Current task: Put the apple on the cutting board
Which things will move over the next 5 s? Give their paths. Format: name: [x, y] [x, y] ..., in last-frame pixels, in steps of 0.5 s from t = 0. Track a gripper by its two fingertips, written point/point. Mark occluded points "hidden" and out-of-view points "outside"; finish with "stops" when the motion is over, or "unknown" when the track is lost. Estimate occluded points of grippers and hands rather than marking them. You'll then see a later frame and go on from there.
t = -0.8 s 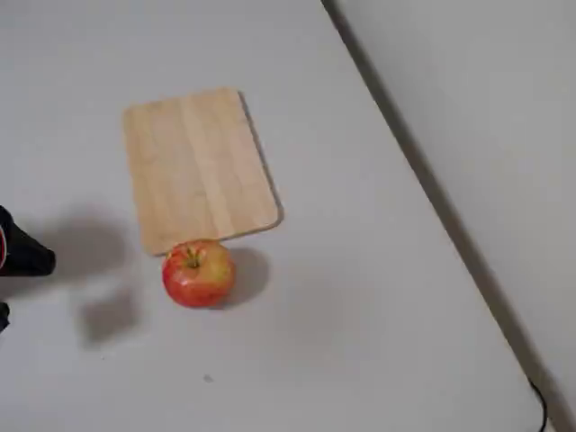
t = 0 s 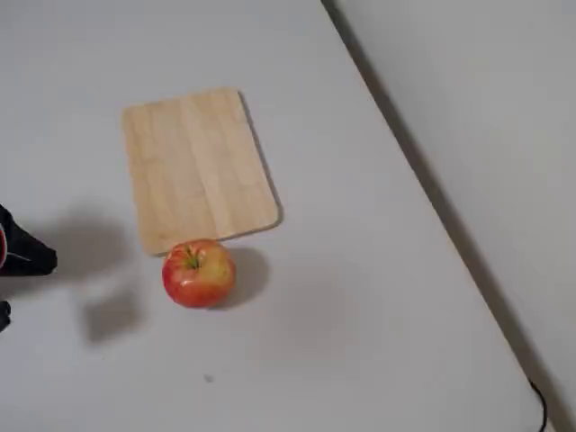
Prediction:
red and yellow apple: [199, 274] [199, 274] [199, 274] [199, 274] [205, 274] [214, 274] [203, 200] [193, 141] [192, 139] stops
black robot gripper: [56, 255]/[53, 269] [118, 227]/[84, 276] [180, 200]/[115, 283] [242, 207]/[173, 298] [267, 237]/[211, 308] [267, 267]/[225, 312] [252, 189]/[214, 240] [240, 124]/[204, 182] [242, 117]/[203, 181] [232, 106]/[189, 177] [175, 82]/[128, 160]

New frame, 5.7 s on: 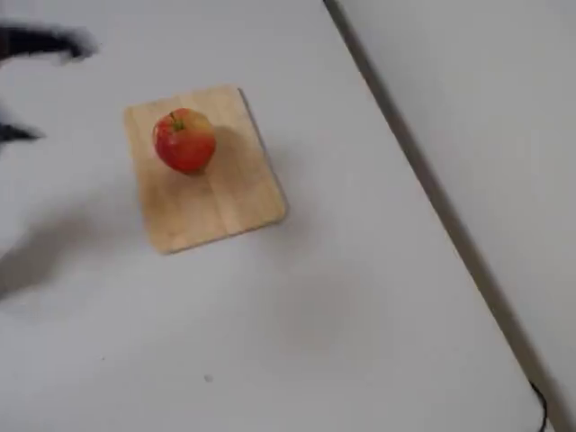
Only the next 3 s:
black robot gripper: [95, 49]/[43, 136] [76, 131]/[45, 188] [57, 214]/[46, 240] [50, 248]/[47, 262] stops

